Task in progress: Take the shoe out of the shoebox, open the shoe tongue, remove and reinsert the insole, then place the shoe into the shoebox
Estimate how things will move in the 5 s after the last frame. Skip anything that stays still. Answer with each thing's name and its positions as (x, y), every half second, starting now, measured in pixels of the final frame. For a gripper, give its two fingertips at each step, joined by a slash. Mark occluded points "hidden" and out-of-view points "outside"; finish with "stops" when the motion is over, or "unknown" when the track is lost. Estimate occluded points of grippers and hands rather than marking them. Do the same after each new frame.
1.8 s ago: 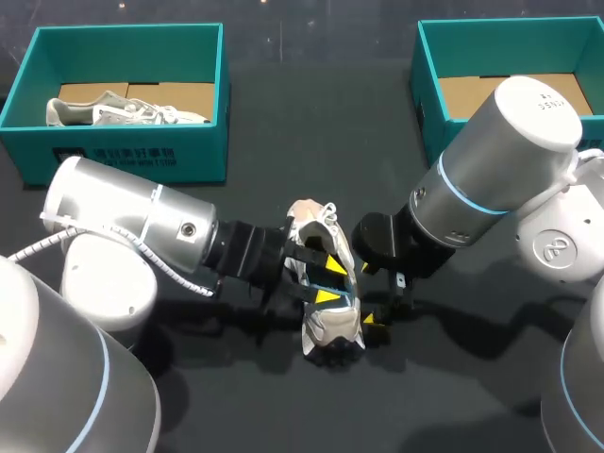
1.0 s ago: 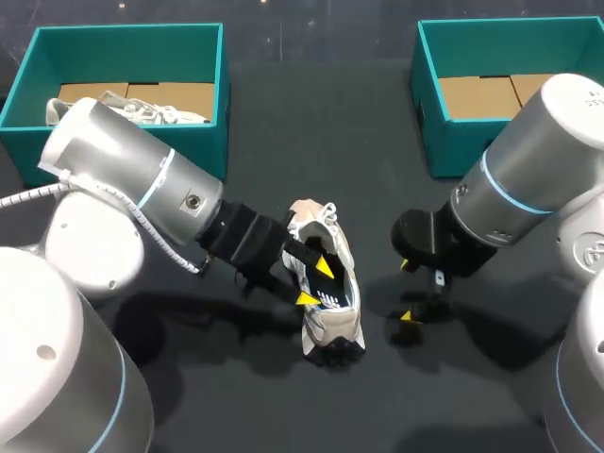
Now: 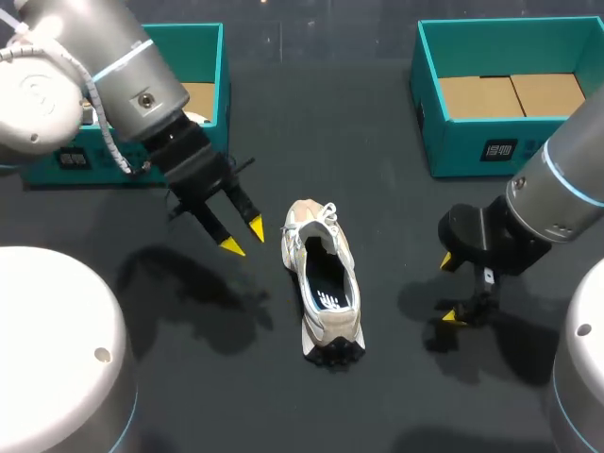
robot's left gripper: (259, 242)/(243, 254) (242, 231)/(242, 231) (273, 246)/(273, 246) (299, 275)/(299, 275) (321, 295)/(321, 295) (316, 304)/(316, 304) (319, 318)/(319, 318) (322, 311)/(322, 311) (316, 322)/(316, 322) (337, 319)/(337, 319) (327, 320)/(327, 320)
robot's right gripper: (448, 322)/(446, 276) (448, 322)/(445, 276) (457, 320)/(456, 275) (490, 320)/(487, 274) stops

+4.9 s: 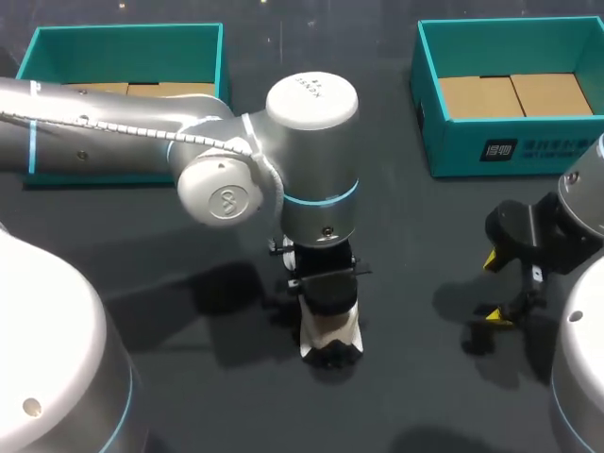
robot's left gripper: (324, 322)/(324, 322) (333, 314)/(333, 314) (314, 316)/(314, 316) (335, 312)/(335, 312) (336, 289)/(336, 289) (330, 276)/(325, 278) (343, 278)/(327, 282) (341, 278)/(320, 284) (345, 276)/(315, 283) (351, 269)/(306, 280) (349, 264)/(310, 273)

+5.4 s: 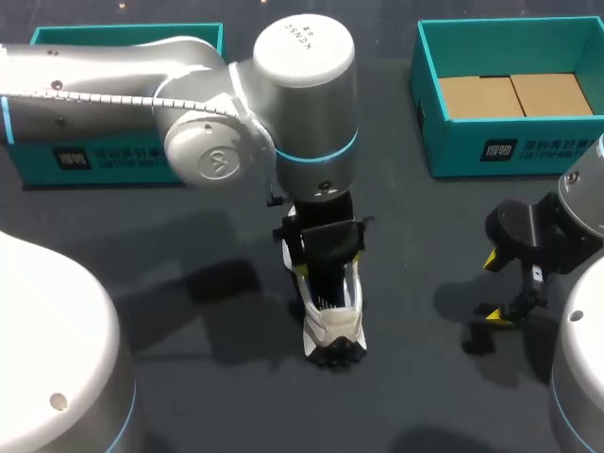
robot's left gripper: (347, 260)/(308, 270) (347, 244)/(304, 256) (343, 239)/(297, 250) (331, 207)/(290, 219) (321, 183)/(299, 189) (324, 205)/(309, 209) (329, 238)/(313, 241) (334, 249)/(317, 254) (333, 278)/(317, 282) (343, 284)/(325, 289) (348, 267)/(307, 288)

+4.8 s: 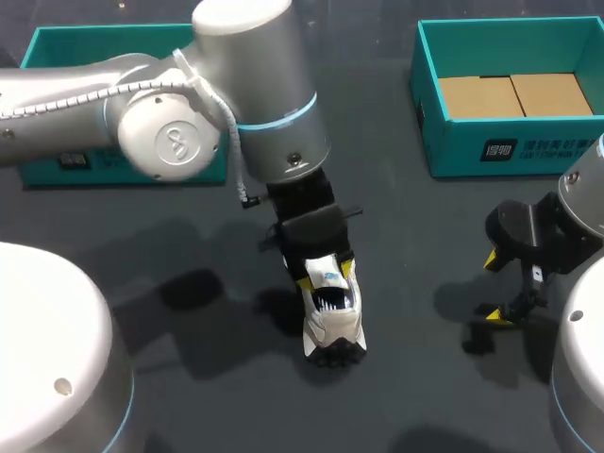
beige and white sneaker: (325, 284) (325, 284) (325, 284) (325, 284) (325, 284) (325, 284) (325, 284) (325, 284) (325, 284) (328, 278) (328, 259)
robot's left gripper: (339, 277)/(313, 288) (353, 257)/(300, 284) (343, 264)/(308, 306) (332, 271)/(326, 324) (334, 290)/(340, 339) (337, 310)/(344, 360) (335, 322)/(341, 368) (340, 329)/(344, 366) (343, 334)/(346, 362) (339, 339)/(340, 359) (336, 340)/(337, 349)

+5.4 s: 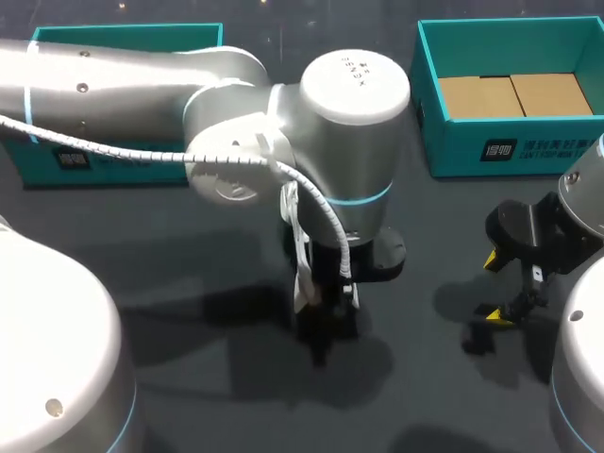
beige and white sneaker: (319, 238) (277, 166) (234, 111) (194, 72) (154, 36) (119, 6) (103, 1) (83, 0) stops
robot's left gripper: (329, 309)/(331, 318) (295, 232)/(298, 241) (242, 162)/(244, 169) (241, 161)/(243, 169) (162, 83)/(162, 89) (100, 32)/(99, 38) (97, 24)/(96, 30) (72, 6)/(71, 12) (58, 5)/(56, 10) outside outside

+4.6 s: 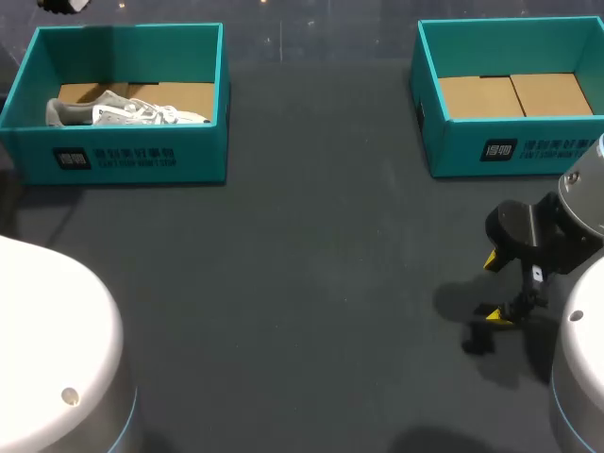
beige and white sneaker: (75, 0) (81, 0) (92, 0) (104, 7) (109, 20) (115, 33) (121, 47) (127, 59) (132, 64) (136, 69) (138, 75)
robot's left gripper: outside outside outside/(21, 0) (26, 15)/(17, 16) (31, 25)/(22, 24) (37, 42)/(28, 41) (48, 50)/(39, 49) (55, 58)/(47, 57) (64, 62)/(55, 61) (68, 67)/(60, 66) (71, 76)/(63, 74)

